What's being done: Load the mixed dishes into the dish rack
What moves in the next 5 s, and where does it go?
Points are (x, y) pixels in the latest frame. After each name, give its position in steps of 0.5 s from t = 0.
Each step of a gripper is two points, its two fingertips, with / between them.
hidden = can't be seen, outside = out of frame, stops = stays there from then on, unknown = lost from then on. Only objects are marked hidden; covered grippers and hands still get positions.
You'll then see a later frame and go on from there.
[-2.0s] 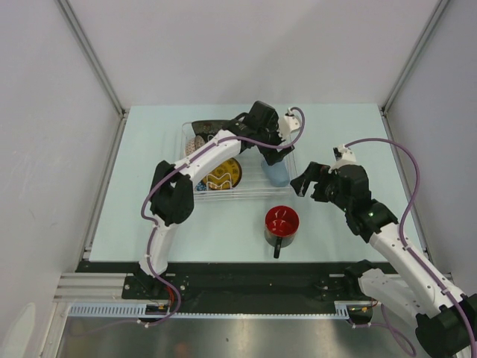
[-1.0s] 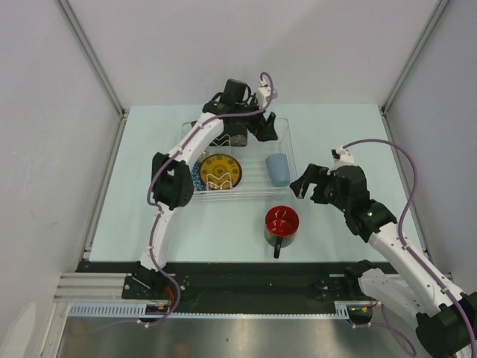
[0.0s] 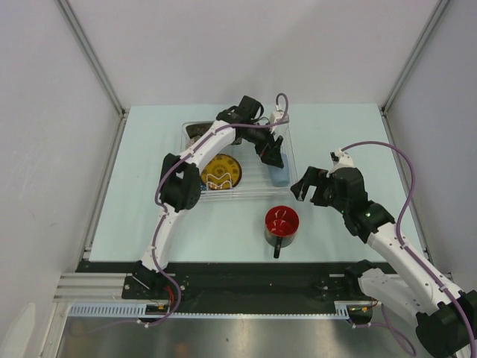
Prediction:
light blue cup: (279, 169) (279, 171) (279, 172) (280, 172) (276, 166) (269, 150) (263, 156) (263, 154) (263, 156) (267, 159) (281, 137)
robot's left gripper: (278, 154)/(283, 166) (277, 160)/(280, 168) (276, 165)/(279, 175) (275, 174)/(277, 181) (276, 174)/(276, 175) (270, 152)/(270, 153) (260, 162)/(259, 162) (259, 157)/(258, 158) (262, 162)/(262, 163) (265, 165)/(264, 166) (254, 142)/(253, 152)
robot's right gripper: (292, 188)/(314, 191) (293, 187)/(315, 191) (295, 186)/(317, 191) (295, 186)/(317, 191) (294, 187)/(316, 191) (294, 170)/(310, 176) (275, 156)/(271, 162) (271, 159)/(266, 162) (268, 156)/(266, 160) (266, 155)/(265, 158) (276, 140)/(280, 146)

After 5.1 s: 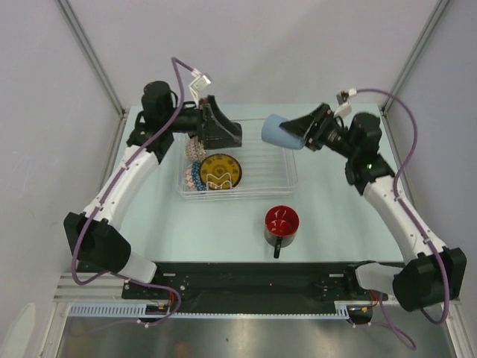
light blue cup: (283, 133) (280, 137) (274, 142) (268, 146) stops
robot's left gripper: (242, 133)/(242, 143) (179, 132)/(187, 142) (175, 145)/(183, 155) (170, 148)/(179, 158) (171, 149)/(179, 159) (173, 152)/(180, 161) (173, 153)/(181, 162) (173, 153)/(181, 162) (171, 154)/(182, 168) (171, 157)/(182, 172) (171, 165)/(183, 178)
robot's right gripper: (281, 126)/(288, 134) (265, 113)/(285, 113) (265, 143)/(283, 137) (261, 146)/(278, 141) (259, 150)/(276, 146) (257, 146)/(279, 141) (262, 139)/(284, 134) (276, 146)/(304, 138) (259, 227)/(282, 212) (262, 236)/(277, 226) (266, 235)/(274, 230)

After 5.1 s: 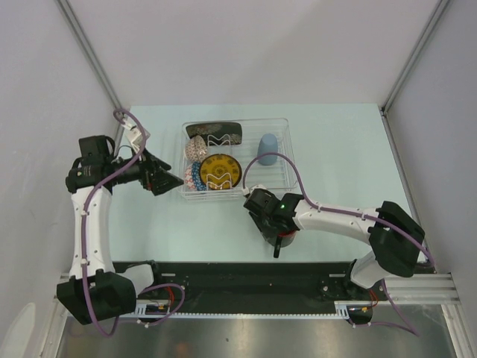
black skull mug with red interior: (281, 227) (281, 226) (279, 216) (267, 192) (237, 165) (230, 145) (226, 137) (219, 126) (216, 118) (214, 114) (215, 112)
robot's left gripper: (171, 167)/(183, 180) (170, 172)/(183, 188) (171, 177)/(184, 192) (167, 142)/(180, 157) (202, 153)/(207, 169) (203, 156)/(211, 169) (217, 156)/(222, 163) (225, 157)/(228, 163) (225, 149)/(226, 150) (222, 148)/(223, 149) (213, 136)/(213, 137)
robot's right gripper: (266, 234)/(273, 230) (263, 233)/(278, 225) (264, 225)/(266, 224) (271, 183)/(272, 181) (227, 160)/(227, 159) (244, 140)/(244, 139) (230, 135)/(230, 134) (219, 122)/(219, 122) (216, 117)/(216, 116) (215, 117)/(215, 116) (237, 129)/(230, 121)

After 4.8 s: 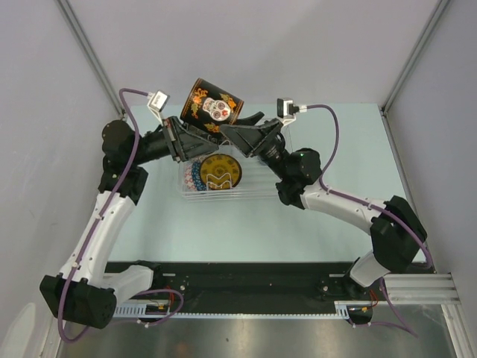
black skull mug with red interior: (212, 111) (221, 114) (245, 139) (261, 155) (265, 159) (268, 163) (269, 168) (270, 171) stops
robot's left gripper: (217, 144)/(217, 144) (210, 133)/(211, 135) (244, 170)/(246, 172) (246, 173)/(248, 176) (253, 173)/(255, 176) (254, 177)/(256, 179) (253, 179)/(255, 182) (251, 185)/(253, 188) (253, 184)/(255, 188) (252, 172)/(259, 188) (248, 162)/(260, 182)
robot's right gripper: (220, 125)/(214, 119) (278, 132)/(271, 119) (322, 145)/(333, 131) (315, 147)/(331, 140) (319, 145)/(335, 141) (323, 144)/(340, 142) (323, 146)/(339, 145) (322, 147)/(337, 147) (322, 148)/(338, 147) (322, 147)/(337, 147) (315, 152)/(331, 155)

